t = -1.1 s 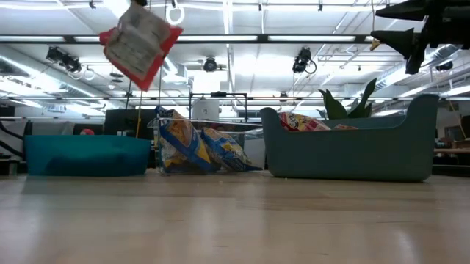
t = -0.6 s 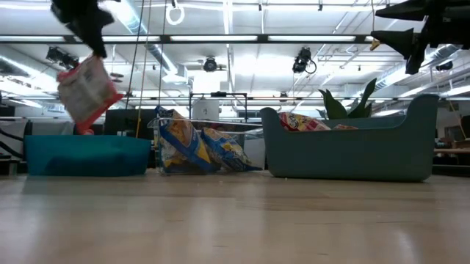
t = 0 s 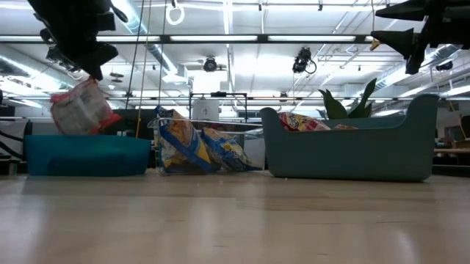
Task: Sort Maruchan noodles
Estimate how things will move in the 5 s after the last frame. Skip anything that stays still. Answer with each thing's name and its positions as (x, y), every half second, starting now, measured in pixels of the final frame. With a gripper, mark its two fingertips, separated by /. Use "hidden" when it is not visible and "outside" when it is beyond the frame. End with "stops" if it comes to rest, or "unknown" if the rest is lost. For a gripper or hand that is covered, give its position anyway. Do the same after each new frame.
red Maruchan noodle packet: (83, 111) (93, 124) (80, 134) (70, 141) (74, 145) (79, 149) (88, 148) stops
robot's left gripper: (100, 80)/(101, 80) (116, 95)/(116, 95) (109, 115)/(110, 115) (97, 123)/(101, 122) (78, 105)/(81, 105) (69, 143)/(72, 144) (112, 110)/(114, 109) (130, 93)/(131, 88) (130, 83)/(129, 79) (126, 76)/(125, 75) (128, 56)/(128, 56)
robot's right gripper: (376, 14)/(371, 33) (376, 14)/(371, 33) (376, 14)/(371, 33) (376, 14)/(371, 33) (376, 14)/(371, 33) (376, 14)/(371, 33) (376, 14)/(371, 33) (376, 14)/(371, 33) (381, 3)/(373, 24) (368, 46)/(366, 63) (367, 52)/(363, 66)

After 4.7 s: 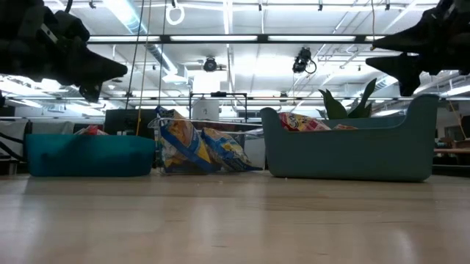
robot's left gripper: (127, 71)/(126, 70) (129, 45)/(129, 44) (131, 55)/(130, 54) stops
robot's right gripper: (371, 45)/(365, 61) (364, 63)/(362, 73) stops

